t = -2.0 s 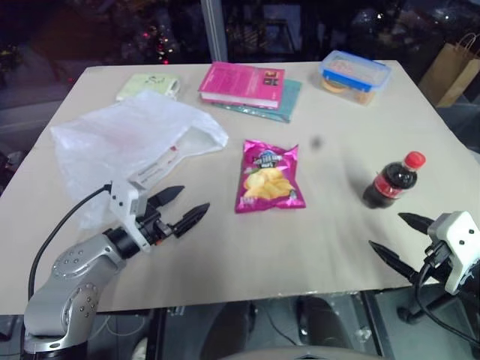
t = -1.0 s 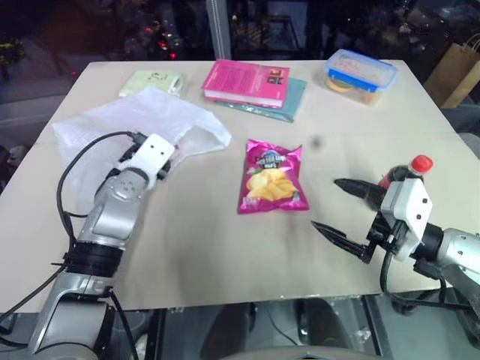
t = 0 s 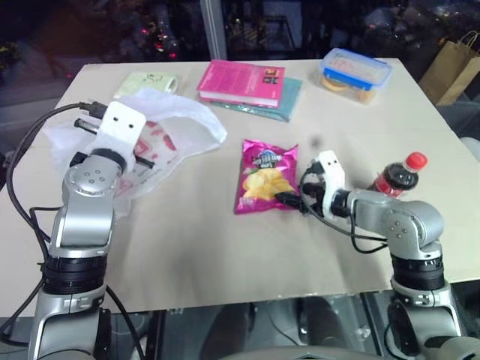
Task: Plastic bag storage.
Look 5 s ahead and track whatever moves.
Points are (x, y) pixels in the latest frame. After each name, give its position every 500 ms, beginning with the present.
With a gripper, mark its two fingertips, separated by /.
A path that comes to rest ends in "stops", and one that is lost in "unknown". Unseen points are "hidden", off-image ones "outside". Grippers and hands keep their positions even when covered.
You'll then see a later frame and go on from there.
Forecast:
white plastic bag: (129, 142) (126, 144) (122, 146) (122, 139) (137, 138) (139, 139) (140, 139) (149, 138) (156, 141) (159, 142) (166, 139)
pink bag of chips: (269, 178) (253, 175) (223, 173) (217, 182) (214, 180) (175, 202) (182, 182) (192, 152) (195, 153) (202, 155) (204, 155)
cola bottle with red cap: (393, 183) (385, 178) (383, 176) (383, 176) (383, 176) (383, 176) (383, 178) (380, 177) stops
left gripper: (120, 122)/(133, 128) (107, 117)/(113, 119) (99, 112)/(104, 114) (133, 95)/(140, 97) (150, 91)/(157, 93) (146, 89)/(153, 92) (155, 115)/(160, 119) (176, 121)/(178, 124) (191, 125)/(193, 128) (199, 128)/(208, 133) (169, 145)/(192, 156)
right gripper: (275, 196)/(285, 192) (263, 191)/(267, 193) (241, 188)/(245, 191) (237, 195)/(240, 197) (235, 193)/(239, 196) (207, 206)/(210, 208) (205, 186)/(209, 187) (209, 159)/(212, 161) (189, 158)/(199, 151) (208, 179)/(218, 159) (266, 196)/(283, 160)

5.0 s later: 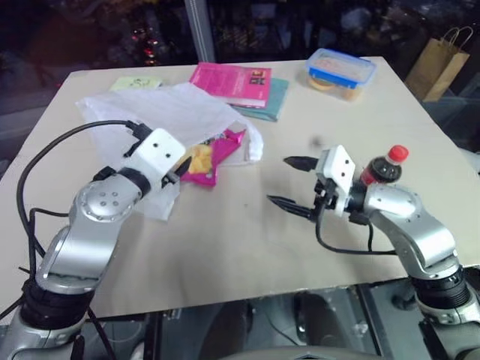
white plastic bag: (166, 139) (169, 138) (184, 123) (210, 134) (215, 143) (222, 156) (230, 159) stops
pink bag of chips: (204, 155) (204, 157) (209, 161) (219, 179) (231, 178) (263, 168) (265, 166) (259, 164) (243, 160) (227, 157) (225, 157)
left gripper: (169, 145)/(192, 156) (163, 147)/(173, 154) (211, 109)/(216, 114) (217, 77)/(221, 81) (219, 99)/(223, 104) (223, 118)/(226, 120) (234, 118)/(236, 121) (240, 118)/(243, 121) (242, 120)/(243, 122) (243, 122)/(244, 124) (251, 124)/(253, 125)
right gripper: (266, 196)/(283, 160) (250, 187)/(271, 156) (256, 197)/(276, 167) (256, 195)/(279, 169) (258, 182)/(276, 164) (307, 136)/(311, 133) (297, 167)/(309, 158) (283, 183)/(295, 178) (281, 183)/(297, 173) (279, 183)/(299, 167) (315, 187)/(346, 169)

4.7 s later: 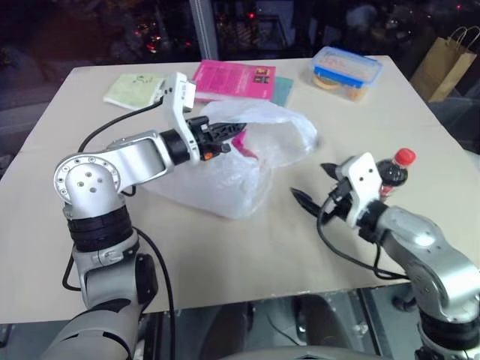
white plastic bag: (230, 158) (234, 157) (236, 156) (226, 155) (214, 151) (221, 149) (223, 150) (221, 153) (218, 157) (217, 161) (215, 162)
pink bag of chips: (223, 156) (226, 157) (228, 158) (223, 157) (217, 154) (215, 151) stops
cola bottle with red cap: (384, 178) (385, 179) (385, 179) (339, 168) (252, 156) (217, 164) (213, 167) stops
left gripper: (245, 123)/(247, 124) (255, 124)/(257, 125) (261, 124)/(263, 126) (252, 117)/(253, 119) (245, 115)/(246, 117) (232, 127)/(234, 129) (222, 128)/(224, 130) (217, 144)/(221, 152) (212, 164)/(219, 179) (212, 195)/(221, 220) (208, 235)/(214, 258)
right gripper: (290, 187)/(320, 164) (332, 187)/(363, 172) (365, 186)/(397, 178) (322, 176)/(346, 167) (238, 161)/(252, 148) (218, 156)/(238, 147) (261, 147)/(280, 132) (281, 139)/(294, 127) (292, 133)/(300, 125) (302, 130)/(306, 127) (305, 135)/(308, 132)

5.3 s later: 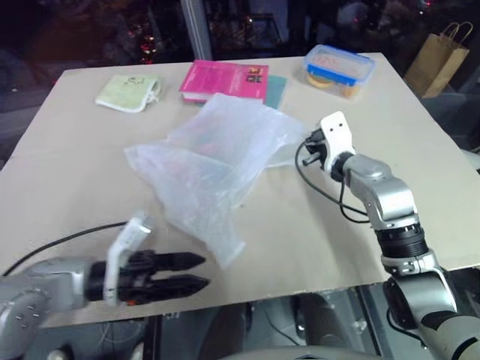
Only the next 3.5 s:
white plastic bag: (215, 163) (217, 155) (217, 155) (217, 156) (216, 128) (214, 84) (262, 96) (282, 137)
pink bag of chips: (211, 152) (212, 152) (213, 153) (214, 154) (219, 145) (227, 133) (257, 136) (267, 151)
cola bottle with red cap: (211, 168) (212, 168) (213, 168) (214, 167) (224, 154) (239, 135) (276, 139) (285, 155)
left gripper: (205, 259)/(210, 281) (245, 211)/(258, 222) (241, 208)/(246, 212) (233, 202)/(235, 205) (187, 119)/(189, 122) (109, 2)/(113, 5) (162, 38)/(166, 41) (218, 143)/(221, 145)
right gripper: (306, 139)/(310, 136) (307, 140)/(311, 137) (308, 140)/(311, 137) (307, 140)/(311, 137) (307, 104)/(311, 101) (308, 43)/(313, 40) (365, 42)/(370, 38) (352, 143)/(358, 141)

